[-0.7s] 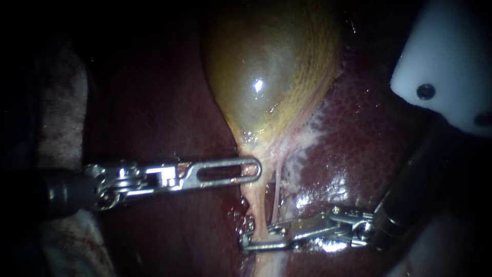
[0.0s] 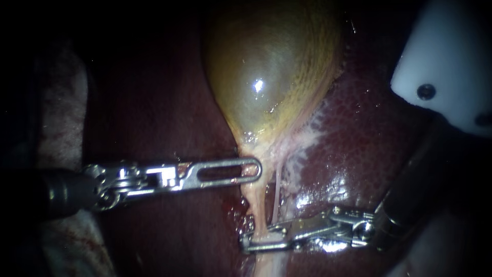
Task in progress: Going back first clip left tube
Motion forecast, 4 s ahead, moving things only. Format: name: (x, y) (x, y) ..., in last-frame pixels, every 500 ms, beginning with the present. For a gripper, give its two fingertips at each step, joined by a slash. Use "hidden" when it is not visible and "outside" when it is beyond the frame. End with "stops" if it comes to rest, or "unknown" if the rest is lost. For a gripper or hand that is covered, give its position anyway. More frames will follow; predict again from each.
left gripper: (261, 167)/(260, 171) (262, 167)/(260, 171) (262, 167)/(260, 171) (262, 167)/(261, 171) (262, 167)/(261, 171) (263, 168)/(262, 172) (267, 169)/(265, 173) (270, 171)/(269, 175) (272, 172)/(271, 176)
right gripper: (245, 237)/(244, 250) (255, 232)/(254, 253) (264, 227)/(264, 256) (281, 215)/(283, 249) (301, 198)/(308, 236) (314, 188)/(323, 228) (316, 188)/(324, 227) stops

